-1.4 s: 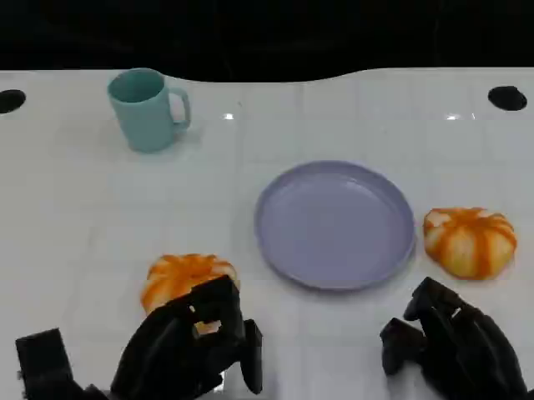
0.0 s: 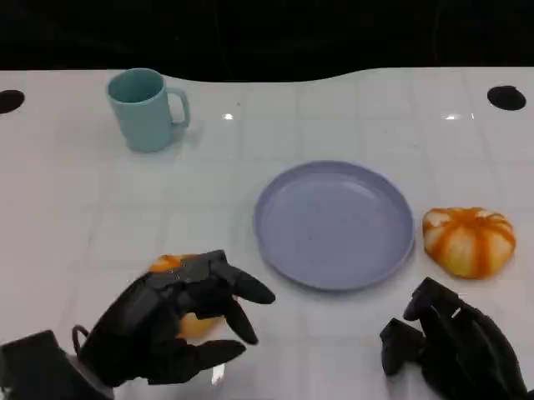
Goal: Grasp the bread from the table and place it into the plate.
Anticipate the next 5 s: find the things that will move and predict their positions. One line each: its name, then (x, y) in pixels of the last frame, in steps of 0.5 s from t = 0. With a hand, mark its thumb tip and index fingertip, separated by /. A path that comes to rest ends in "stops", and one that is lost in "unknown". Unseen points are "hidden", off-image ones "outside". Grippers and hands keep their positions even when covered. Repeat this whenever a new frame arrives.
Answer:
orange striped bread bun: (190, 293) (192, 291) (193, 288) (194, 285) (185, 259) (237, 208) (296, 177) (325, 206) (318, 222) stops
left black robot hand: (244, 348)/(274, 298) (227, 341)/(257, 283) (209, 335)/(240, 268) (191, 329)/(223, 252) (190, 290)/(207, 236) (241, 240)/(255, 182) (297, 209)/(313, 149) (320, 238)/(348, 180) (315, 241)/(348, 165) (325, 229)/(333, 164) (300, 283)/(299, 221)

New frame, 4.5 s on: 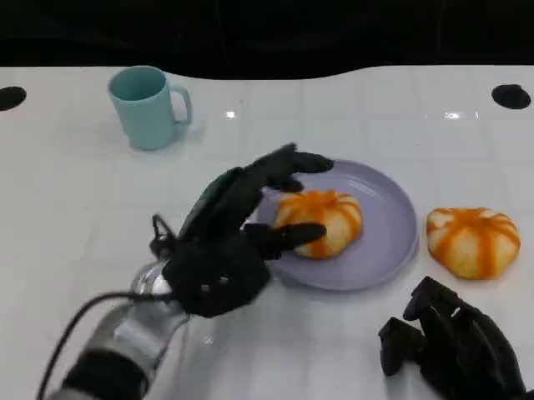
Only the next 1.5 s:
left black robot hand: (325, 229)/(333, 164) (300, 283)/(299, 221) (276, 338)/(266, 278) (251, 392)/(232, 335)

